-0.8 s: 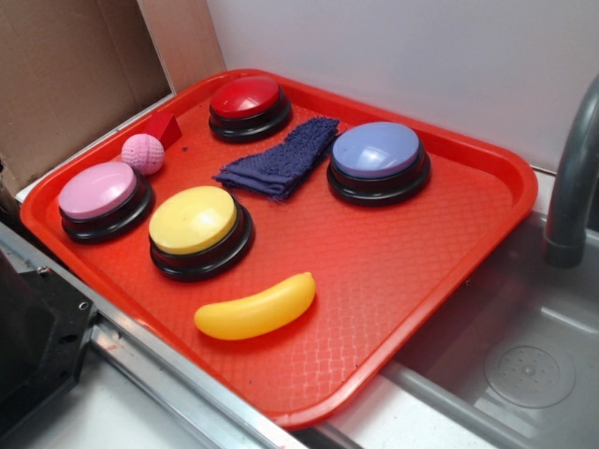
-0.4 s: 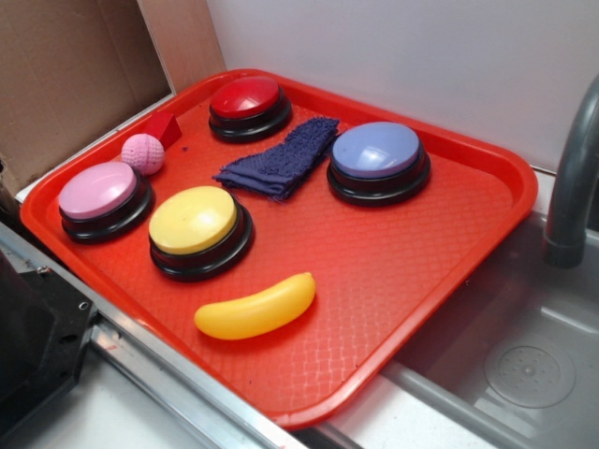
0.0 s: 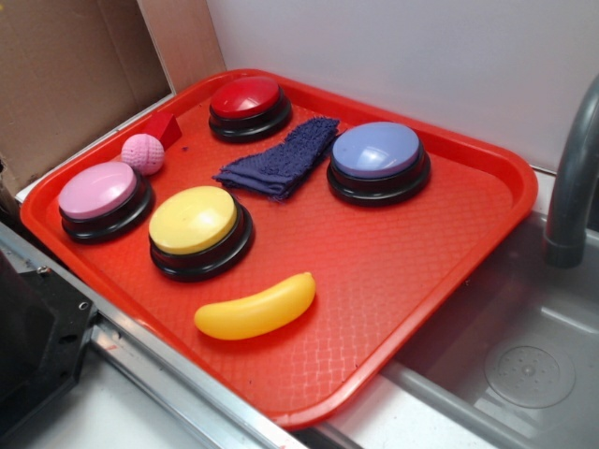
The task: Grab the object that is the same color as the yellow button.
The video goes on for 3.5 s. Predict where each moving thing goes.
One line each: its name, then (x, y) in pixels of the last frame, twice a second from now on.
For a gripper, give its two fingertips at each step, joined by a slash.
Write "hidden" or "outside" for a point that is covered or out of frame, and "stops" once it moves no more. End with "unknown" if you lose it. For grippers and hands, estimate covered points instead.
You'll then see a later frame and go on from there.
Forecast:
yellow toy banana: (257, 310) (257, 310) (257, 310) (257, 310) (257, 309) (257, 309) (235, 287) (123, 167)
robot's right gripper: outside (124, 95)/(166, 139) (178, 205)/(210, 254) (233, 231)/(255, 291) (246, 278)/(262, 347) (246, 302)/(265, 367) (239, 314)/(253, 355) (125, 177)/(151, 201)

